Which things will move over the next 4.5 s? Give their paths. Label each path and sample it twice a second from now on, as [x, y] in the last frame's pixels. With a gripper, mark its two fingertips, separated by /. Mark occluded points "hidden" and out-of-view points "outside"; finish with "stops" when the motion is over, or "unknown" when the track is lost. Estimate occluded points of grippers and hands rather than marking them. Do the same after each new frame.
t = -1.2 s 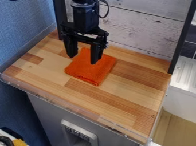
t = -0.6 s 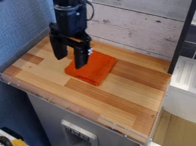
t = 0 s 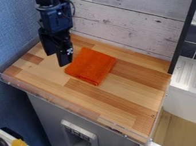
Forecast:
black robot gripper: [51, 54]/[65, 65] [47, 54]/[60, 65] [47, 53]/[59, 64] [46, 52]/[58, 64] [47, 51]/[59, 63] [49, 50]/[61, 61] [48, 47]/[60, 59] [45, 45]/[57, 56] [44, 42]/[56, 52] [42, 41]/[54, 51]

